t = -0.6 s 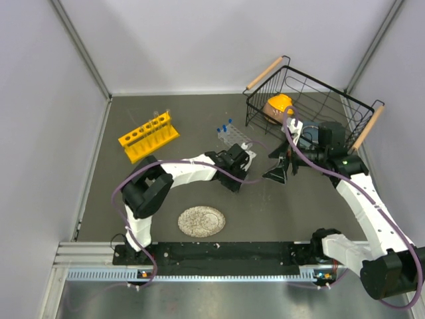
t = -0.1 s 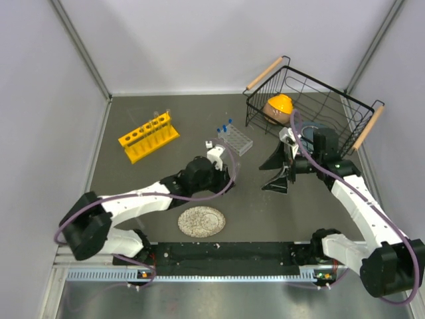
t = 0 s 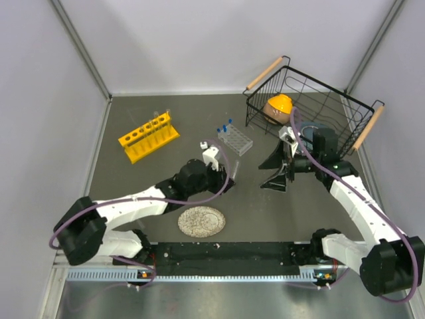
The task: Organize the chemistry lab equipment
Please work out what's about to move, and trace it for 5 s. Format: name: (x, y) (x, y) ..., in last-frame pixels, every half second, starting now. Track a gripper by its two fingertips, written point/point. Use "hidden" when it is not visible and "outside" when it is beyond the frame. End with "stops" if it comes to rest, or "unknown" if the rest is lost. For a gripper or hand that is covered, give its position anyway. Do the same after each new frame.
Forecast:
clear glass test tube: (234, 173) (240, 170) (246, 167) (245, 168) (243, 172) (241, 179) (241, 182) (241, 183) (224, 177) hidden hidden
robot's left gripper: (232, 181)/(235, 183) (242, 175)/(245, 176) (245, 174)/(247, 175) (246, 178)/(249, 178) (241, 176)/(251, 181) (224, 165)/(239, 167) (231, 167)/(244, 167) (238, 168)/(242, 168) (226, 165)/(230, 165) (171, 147)/(175, 146) (130, 132)/(134, 130)
robot's right gripper: (259, 184)/(259, 167) (245, 172)/(251, 165) (243, 169)/(247, 165) (243, 170)/(243, 169) (241, 174)/(241, 173) (238, 179)/(238, 178) (237, 182)/(238, 180) (237, 182)/(238, 181) (236, 184)/(238, 177) (241, 191)/(243, 174) (243, 193)/(245, 176)

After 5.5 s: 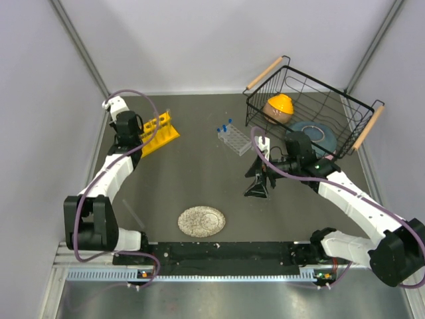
robot's left gripper: (126, 127)/(130, 125) (128, 125)/(132, 124) (129, 125)/(133, 124) (126, 117)/(130, 115) (129, 124)/(132, 122) (131, 131)/(135, 130) (127, 138)/(139, 134) (107, 132)/(130, 121) (133, 134)/(154, 132) (128, 142)/(150, 145) (129, 155)/(152, 159)
robot's right gripper: (243, 193)/(245, 176) (243, 193)/(245, 176) (243, 194)/(245, 177) (242, 194)/(244, 178) (242, 193)/(244, 177) (242, 193)/(244, 176) (243, 193)/(246, 176) (261, 177)/(268, 158) (292, 133)/(318, 122) (318, 125)/(349, 124) (317, 132)/(347, 130)

